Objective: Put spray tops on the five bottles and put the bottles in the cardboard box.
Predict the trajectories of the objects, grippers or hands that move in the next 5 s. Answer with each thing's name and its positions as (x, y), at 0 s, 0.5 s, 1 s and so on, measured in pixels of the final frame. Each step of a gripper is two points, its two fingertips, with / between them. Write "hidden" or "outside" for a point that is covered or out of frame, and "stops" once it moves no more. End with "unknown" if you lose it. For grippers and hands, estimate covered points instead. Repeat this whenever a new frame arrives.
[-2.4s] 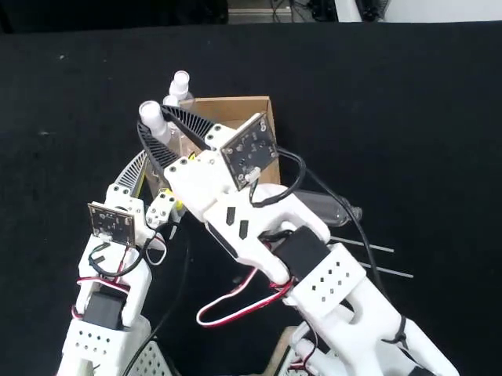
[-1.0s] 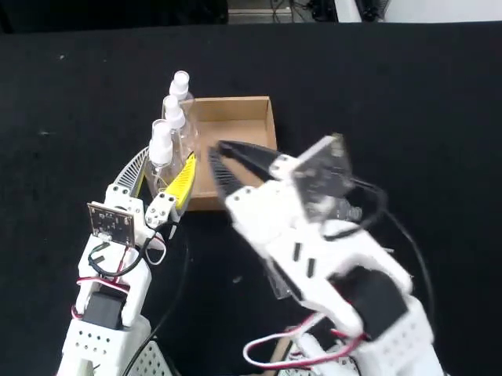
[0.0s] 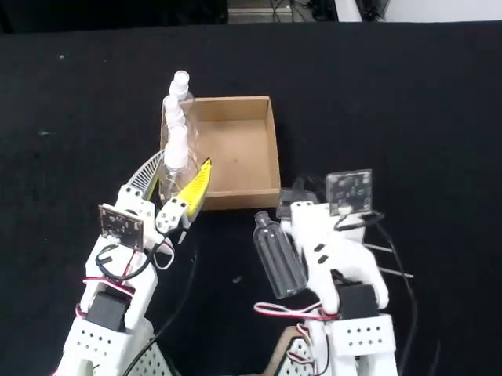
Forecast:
clear bottle with spray top: (177, 163) (167, 152) (173, 151) (177, 151) (175, 147) (170, 144) (166, 147) (169, 153) (169, 155) stops
left gripper: (166, 150)/(209, 158) (153, 133)/(199, 140) (160, 134)/(203, 141) (164, 136)/(204, 142) (162, 133)/(202, 138) (155, 130)/(195, 133) (150, 133)/(191, 135) (154, 140)/(192, 141) (154, 142)/(192, 144) (154, 144)/(196, 147) (155, 143)/(206, 151)
right gripper: (299, 179)/(306, 176) (282, 180)/(288, 177) stops

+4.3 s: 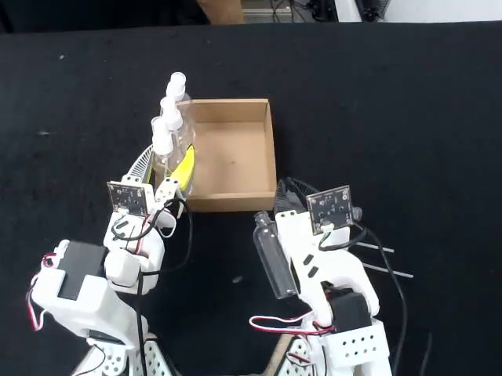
left gripper: (154, 144)/(192, 145) (155, 144)/(202, 149) (156, 143)/(211, 153) (154, 146)/(216, 158) (150, 153)/(211, 162) (145, 161)/(207, 166) (142, 173)/(204, 178) (139, 191)/(202, 200) (135, 210)/(200, 223) (138, 216)/(202, 229) (140, 220)/(202, 234)
right gripper: (281, 180)/(287, 178) (281, 180)/(287, 178) (281, 180)/(287, 178) (281, 180)/(287, 178) (281, 180)/(287, 178) (281, 180)/(287, 178) (281, 181)/(288, 179) (282, 184)/(289, 182) (282, 187)/(290, 184) (275, 198)/(284, 194) (280, 213)/(290, 206)

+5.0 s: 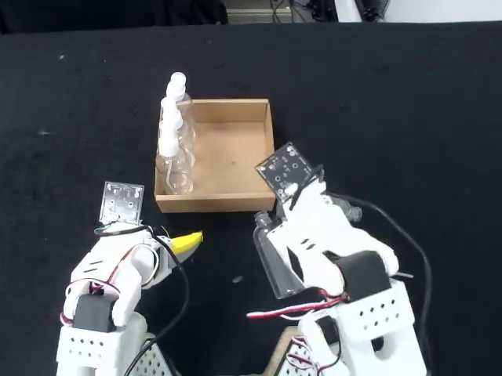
right gripper: (279, 211)/(289, 205) (294, 227)/(303, 218) (309, 242)/(318, 231) (328, 249)/(336, 235) (344, 254)/(352, 239) (361, 262)/(369, 248) (367, 261)/(376, 247) (345, 255)/(356, 239) (324, 260)/(336, 242) (317, 264)/(329, 245) (317, 261)/(329, 242)

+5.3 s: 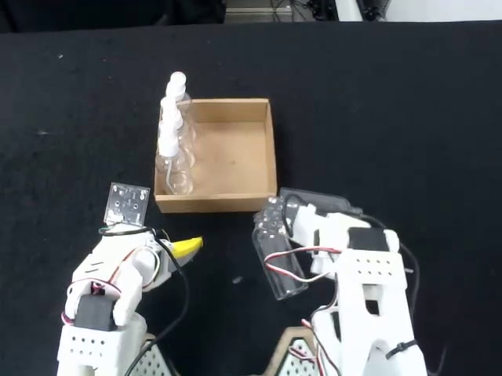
white spray top: (345, 258) (344, 255) (341, 255) (354, 250) (365, 225) hidden hidden hidden (201, 251) stops
white spray top: (319, 237) (319, 237) (317, 240) (317, 236) (318, 231) (319, 239) (320, 247) (320, 247) (320, 247) (318, 247) (319, 242)
left gripper: (141, 223)/(202, 239) (141, 223)/(202, 239) (142, 222)/(202, 238) (143, 221)/(202, 237) (140, 223)/(199, 239) (99, 222)/(160, 219) (59, 219)/(121, 197) (58, 219)/(120, 195) stops
right gripper: (315, 262)/(327, 242) (320, 259)/(329, 240) (321, 258)/(329, 242) (334, 250)/(342, 236) (344, 223)/(353, 209) (271, 236)/(284, 221) (207, 255)/(221, 238) (255, 252)/(267, 234) (303, 249)/(313, 230) (299, 251)/(306, 236) (302, 245)/(309, 230)

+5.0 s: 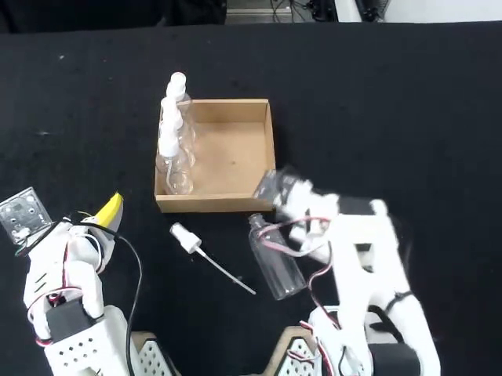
white spray top: (319, 242) (254, 243) hidden (203, 273) stops
clear plastic bottle: (277, 258) hidden (277, 258) hidden hidden (277, 258) (278, 262) (291, 262) (344, 249) (383, 257) (422, 265)
right gripper: (302, 245)/(309, 230) (235, 241)/(245, 228) (193, 258)/(203, 244) (181, 258)/(195, 243) (213, 252)/(234, 234) (256, 255)/(286, 236) (257, 259)/(285, 240) (270, 257)/(295, 239) (323, 244)/(350, 227) (363, 251)/(390, 236) (402, 258)/(431, 245)

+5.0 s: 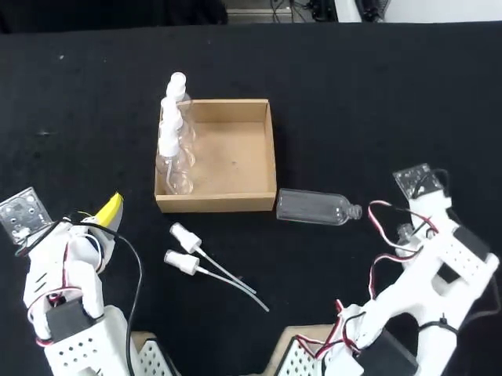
clear plastic bottle: (422, 265) (430, 264) (436, 263) (435, 261) (433, 259) (427, 247) (431, 239) (424, 231) (428, 229) (431, 225) (428, 215)
right gripper: (402, 258)/(431, 245) (409, 256)/(438, 244) (416, 259)/(442, 244) (415, 260)/(441, 243) (413, 259)/(439, 242) (406, 241)/(434, 227) (413, 229)/(442, 219) (405, 223)/(435, 214) (410, 221)/(440, 213) (414, 216)/(444, 209) (411, 204)/(441, 197)

